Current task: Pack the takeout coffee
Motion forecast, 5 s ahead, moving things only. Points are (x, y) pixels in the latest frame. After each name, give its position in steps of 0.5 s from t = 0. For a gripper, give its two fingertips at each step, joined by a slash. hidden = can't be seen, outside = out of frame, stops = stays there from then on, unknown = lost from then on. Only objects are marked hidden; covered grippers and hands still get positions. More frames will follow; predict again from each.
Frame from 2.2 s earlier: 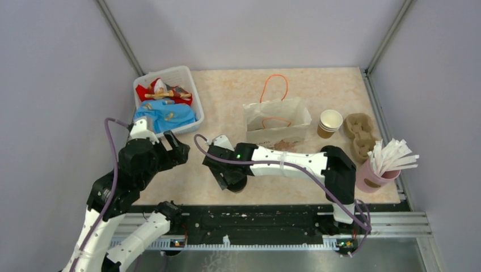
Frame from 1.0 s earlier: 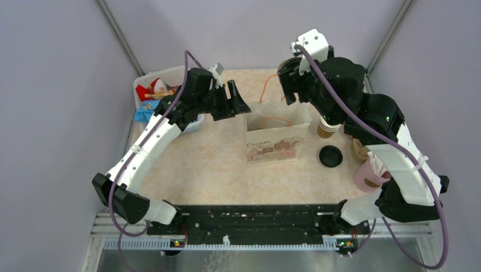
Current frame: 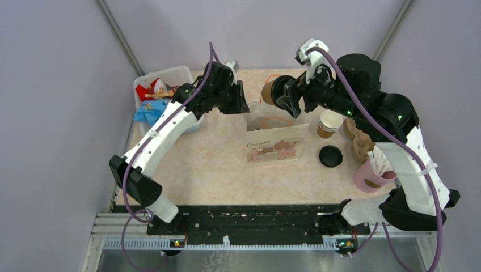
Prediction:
paper bag with orange handles: (276, 129) (276, 129) (276, 129) (272, 128) (265, 126) (256, 128) (255, 127) (254, 128) (256, 129) stops
brown coffee cup with black lid: (278, 92) (280, 95) (280, 98) (276, 104) (270, 116) (259, 134) (259, 136) (263, 137) hidden hidden hidden
robot's left gripper: (242, 111)/(249, 110) (241, 111)/(248, 111) (240, 114)/(250, 115) (244, 113)/(244, 113) (243, 104)/(243, 104) (239, 101)/(239, 101) (237, 103)/(237, 103) (236, 102)/(236, 102) (234, 104)/(234, 104) stops
robot's right gripper: (279, 98)/(297, 82) (281, 101)/(297, 83) (281, 105)/(295, 87) (278, 111)/(291, 92) (273, 124)/(284, 104) (260, 137)/(270, 118) (257, 141)/(269, 122) (265, 144)/(274, 124) (258, 142)/(267, 122) (258, 144)/(267, 125) (263, 148)/(270, 129)

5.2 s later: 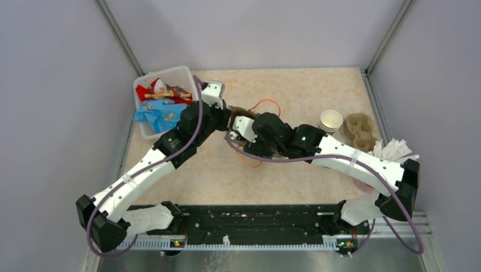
robot's left gripper: (231, 111)/(231, 111) (233, 117)/(233, 117) (234, 122)/(234, 122) (233, 127)/(233, 127) (233, 131)/(233, 131) stops
robot's right gripper: (262, 146)/(268, 127) (267, 146)/(273, 127) (274, 144)/(280, 126) (273, 143)/(279, 126) (272, 140)/(277, 122) (271, 145)/(273, 127) (271, 138)/(273, 121) (272, 137)/(274, 120) (272, 136)/(273, 119) (270, 134)/(272, 117) (267, 135)/(268, 118)

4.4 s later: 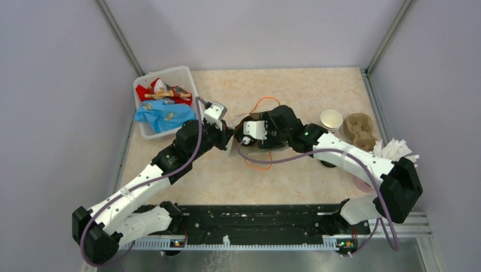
robot's left gripper: (235, 130)/(235, 130) (235, 131)/(235, 131) (236, 129)/(236, 129) (236, 129)/(236, 129) (234, 127)/(234, 127) (238, 125)/(238, 125) (236, 125)/(236, 125) (228, 121)/(228, 121) (227, 120)/(227, 120) (232, 116)/(232, 116) (237, 114)/(237, 114)
robot's right gripper: (271, 135)/(272, 118) (267, 135)/(268, 117) (268, 133)/(269, 116) (270, 132)/(272, 115) (267, 132)/(269, 115) (268, 143)/(269, 126) (265, 148)/(267, 132) (259, 147)/(262, 131) (261, 152)/(265, 133) (266, 154)/(274, 133) (259, 152)/(270, 133)

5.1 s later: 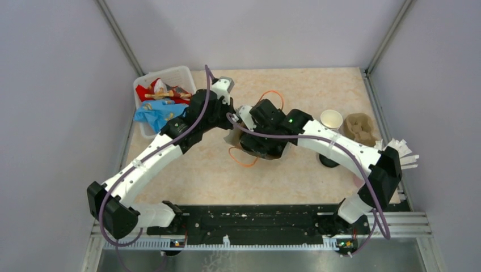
robot's left gripper: (238, 116)/(238, 116) (237, 115)/(237, 115) (235, 114)/(235, 114) (233, 115)/(233, 115) (234, 111)/(234, 111) (234, 107)/(236, 107) (211, 96)/(233, 93) (203, 99)/(225, 109) (213, 110)/(232, 124) (218, 112)/(237, 125) (216, 114)/(235, 126)
robot's right gripper: (257, 151)/(267, 134) (252, 148)/(260, 137) (246, 141)/(254, 133) (244, 141)/(257, 129) (239, 140)/(257, 121) (277, 106)/(305, 94) (311, 118)/(342, 110) (341, 129)/(363, 137) (371, 146)/(385, 157) (377, 149)/(391, 159) (383, 150)/(392, 157)

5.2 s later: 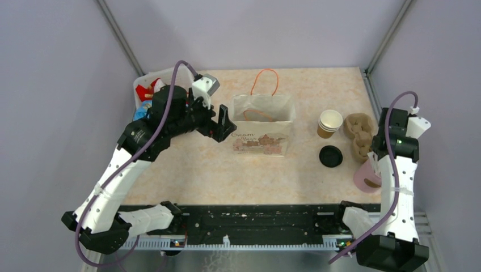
white wrapped straw: hidden hidden (386, 156) (372, 138) (306, 97) (284, 95) (269, 99) (265, 101) (258, 110) hidden hidden
robot's left gripper: (216, 114)/(236, 126) (216, 112)/(235, 124) (214, 112)/(234, 123) (199, 121)/(216, 132) (205, 121)/(222, 129) (212, 117)/(231, 124) (211, 115)/(230, 121) (209, 116)/(229, 122) (207, 117)/(227, 123) (205, 121)/(223, 132) (216, 125)/(233, 141)
robot's right gripper: (384, 151)/(391, 157) (387, 155)/(388, 156) (406, 145)/(406, 146) (401, 131)/(402, 131) (345, 82)/(345, 82) (306, 74)/(306, 74) (278, 81)/(279, 81) (265, 83)/(265, 83) (255, 106)/(261, 103) (301, 100)/(319, 100) (364, 145)/(380, 152)

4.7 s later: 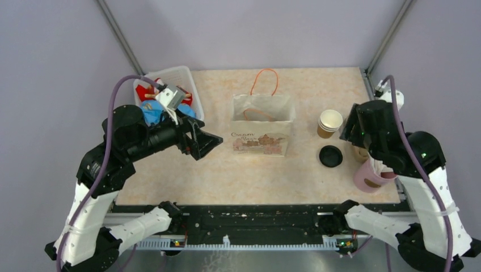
white wrapped straw: hidden hidden hidden hidden (392, 153) (358, 121) (305, 91) (276, 103) (269, 115) (264, 123) (264, 126)
robot's left gripper: (206, 123)/(223, 137) (224, 130)/(240, 150) (216, 130)/(234, 151) (217, 130)/(234, 150) (214, 126)/(233, 146) (208, 125)/(226, 144) (209, 126)/(230, 140) (206, 125)/(227, 136) (207, 129)/(229, 138) (202, 127)/(223, 136) (166, 95)/(185, 110)
robot's right gripper: (345, 128)/(363, 133) (383, 150)/(395, 158) (389, 154)/(395, 159) (389, 154)/(391, 155) (406, 145)/(407, 145) (381, 96)/(381, 96) (322, 67)/(322, 67) (278, 89)/(278, 89) (262, 123)/(263, 123) (270, 97)/(295, 92) (376, 108)/(385, 107)

